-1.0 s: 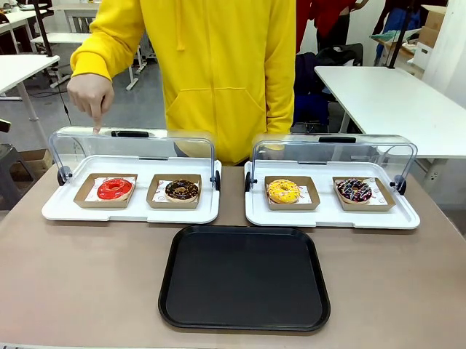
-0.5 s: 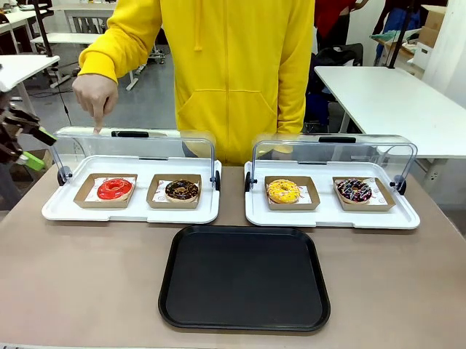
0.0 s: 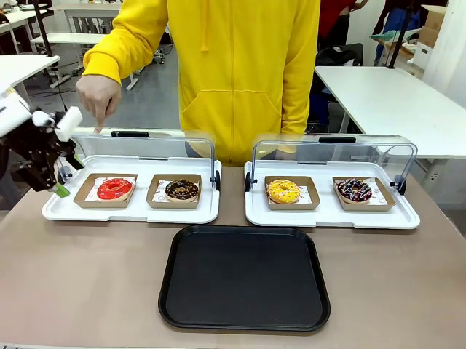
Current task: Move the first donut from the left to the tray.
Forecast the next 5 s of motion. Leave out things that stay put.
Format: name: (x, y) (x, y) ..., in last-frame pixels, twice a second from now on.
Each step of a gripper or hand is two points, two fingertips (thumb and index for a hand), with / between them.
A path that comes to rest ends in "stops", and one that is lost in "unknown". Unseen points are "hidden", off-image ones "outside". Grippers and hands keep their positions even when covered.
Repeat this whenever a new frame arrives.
red glazed donut in paper box: (106, 190) (106, 190) (106, 190) (106, 190) (106, 190) (106, 190) (106, 190) (107, 190) (108, 189) (110, 186) (117, 172)
human hand on the left: (109, 113)/(98, 132) (108, 113)/(98, 133) (107, 113)/(98, 133) (106, 113)/(98, 133) (106, 113)/(98, 132) (106, 113)/(98, 132) (106, 113)/(98, 132) (108, 110)/(100, 128) (111, 106)/(103, 122) (135, 123)/(128, 135) (172, 153)/(167, 162)
robot's left gripper: (66, 194)/(81, 168) (71, 204)/(86, 178) (79, 205)/(91, 181) (79, 203)/(91, 179) (78, 204)/(89, 179) (80, 209)/(91, 185) (88, 205)/(90, 200) (88, 203)/(89, 201) (86, 205)/(86, 205) (86, 205)/(87, 204) (93, 186)/(93, 185)

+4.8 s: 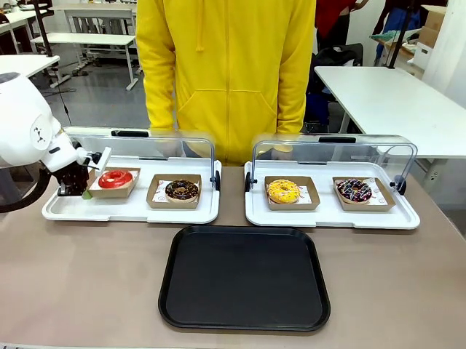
red glazed donut in paper box: (111, 182) (125, 158) (150, 181) (177, 191) (187, 193) (233, 222) (248, 255) (245, 264) (241, 272) stops
human hand on the left: (168, 152)/(163, 161) (178, 153)/(174, 164) (179, 153)/(176, 164) (179, 153)/(176, 164) (180, 153)/(177, 164) outside outside outside (182, 155)/(180, 164) (182, 155)/(180, 164) outside
robot's left gripper: (88, 197)/(88, 197) (102, 176)/(102, 176) (123, 199)/(123, 198) (156, 212)/(156, 211) (157, 212)/(157, 212) (208, 247)/(208, 246) (224, 283)/(224, 282) (221, 290)/(221, 289) (219, 298)/(219, 297) (216, 319)/(221, 284) (215, 311)/(218, 270)

